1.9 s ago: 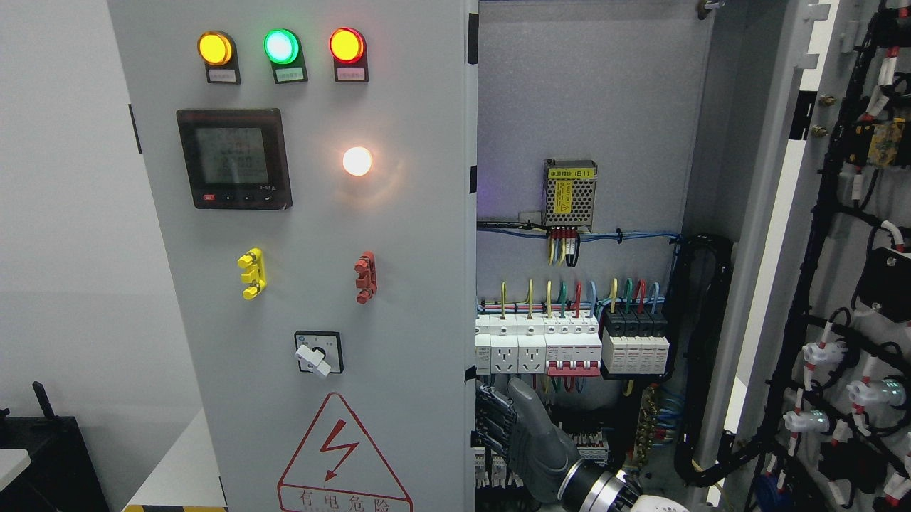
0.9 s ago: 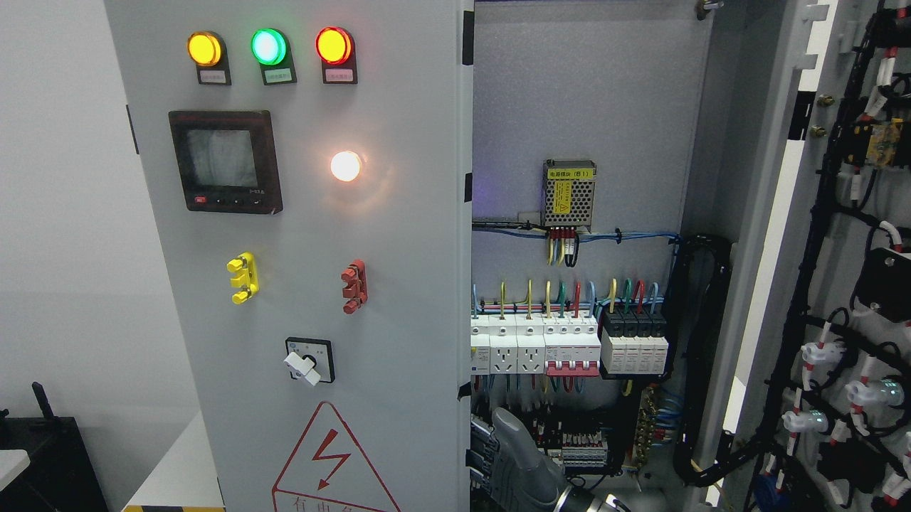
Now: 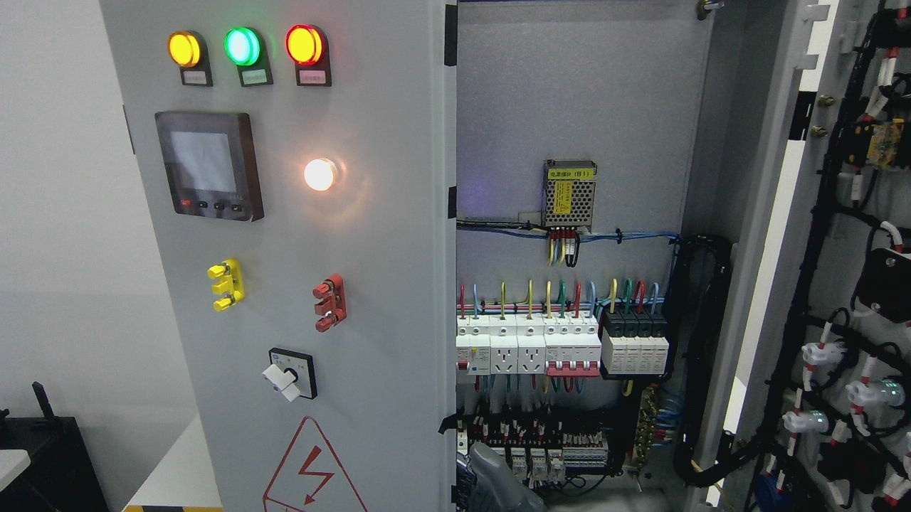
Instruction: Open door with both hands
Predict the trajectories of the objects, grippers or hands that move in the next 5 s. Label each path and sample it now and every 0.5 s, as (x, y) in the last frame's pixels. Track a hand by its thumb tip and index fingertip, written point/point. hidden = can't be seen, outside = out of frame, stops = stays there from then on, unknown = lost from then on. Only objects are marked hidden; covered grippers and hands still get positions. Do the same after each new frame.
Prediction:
grey cabinet door with indicator lights and meter: (305, 249) (296, 249) (287, 249) (268, 251) (238, 253) (190, 256) (147, 256) (119, 256) (96, 257) (86, 260) (80, 262)
right robot hand: (477, 447)/(453, 457) (459, 461)/(437, 471) (442, 475)/(422, 485) (419, 485)/(397, 498) (393, 503)/(351, 504) outside outside outside outside outside outside

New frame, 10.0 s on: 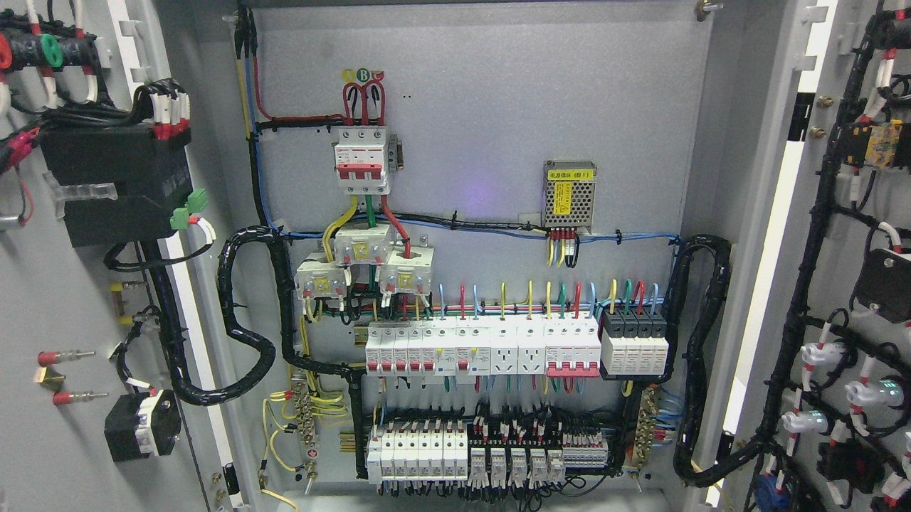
grey cabinet door with indicator lights and meter: (78, 263) (78, 263) (78, 263) (78, 263) (74, 266) (69, 268) (66, 271) (64, 272) (62, 274) stops

